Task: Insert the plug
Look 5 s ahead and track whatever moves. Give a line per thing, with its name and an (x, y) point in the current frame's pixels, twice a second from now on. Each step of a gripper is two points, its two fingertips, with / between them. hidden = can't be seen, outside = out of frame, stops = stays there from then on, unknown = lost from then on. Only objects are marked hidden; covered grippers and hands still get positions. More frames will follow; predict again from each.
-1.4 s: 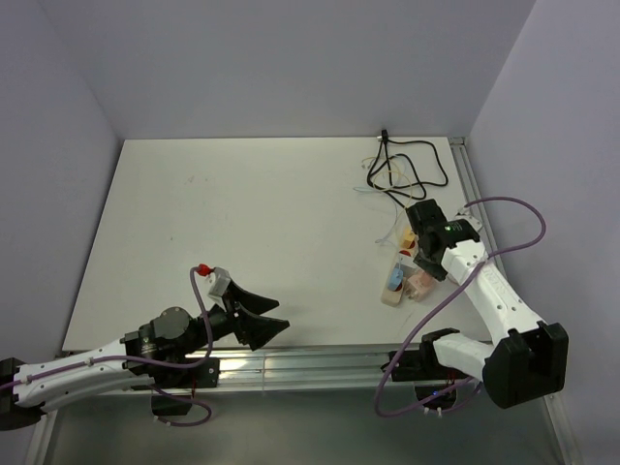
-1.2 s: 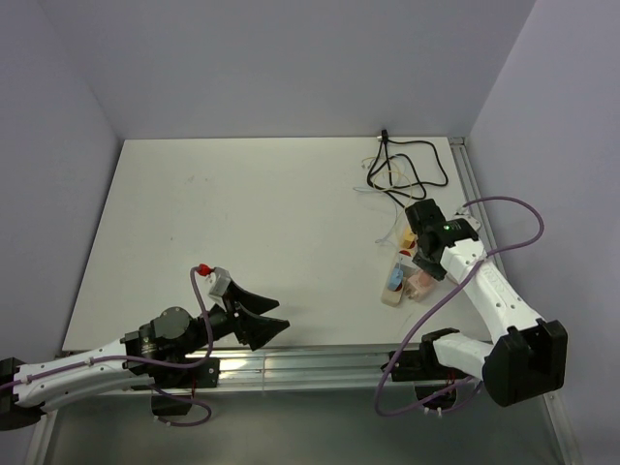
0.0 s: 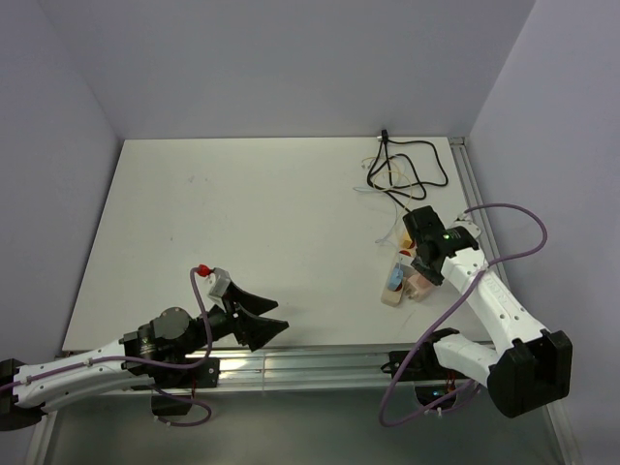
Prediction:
robot's left gripper: (277, 303)/(288, 322) (277, 303)/(289, 322) (276, 302)/(287, 321) (275, 302)/(286, 321) (275, 302)/(286, 321) (275, 300)/(287, 316) (272, 309)/(279, 317) (263, 309)/(270, 311) (260, 308)/(269, 311) (250, 306)/(262, 309) (251, 306)/(262, 310)
robot's right gripper: (426, 271)/(435, 278) (428, 276)/(436, 283) (425, 278)/(433, 285) (421, 281)/(429, 288) (421, 279)/(429, 286) (409, 251)/(437, 275) (386, 273)/(414, 292) (386, 270)/(405, 279) (386, 270)/(401, 277) (390, 272)/(398, 276) (392, 274)/(400, 280)

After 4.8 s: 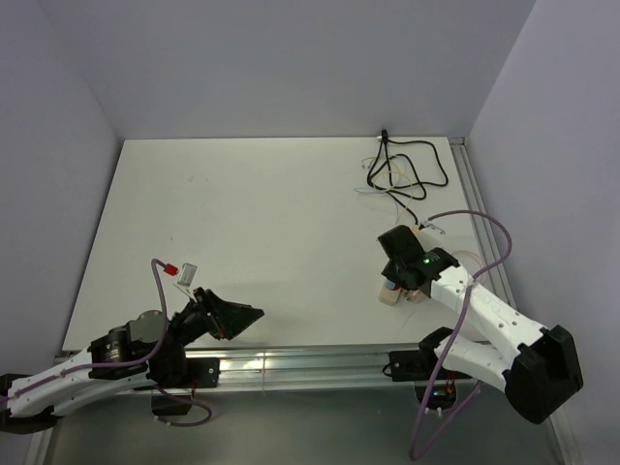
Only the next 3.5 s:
robot's right gripper: (391, 274)/(400, 279) (391, 274)/(398, 280) (382, 271)/(390, 276) (382, 267)/(389, 273) (381, 270)/(389, 276) (370, 270)/(379, 275) (368, 272)/(381, 280) (376, 284)/(404, 295)

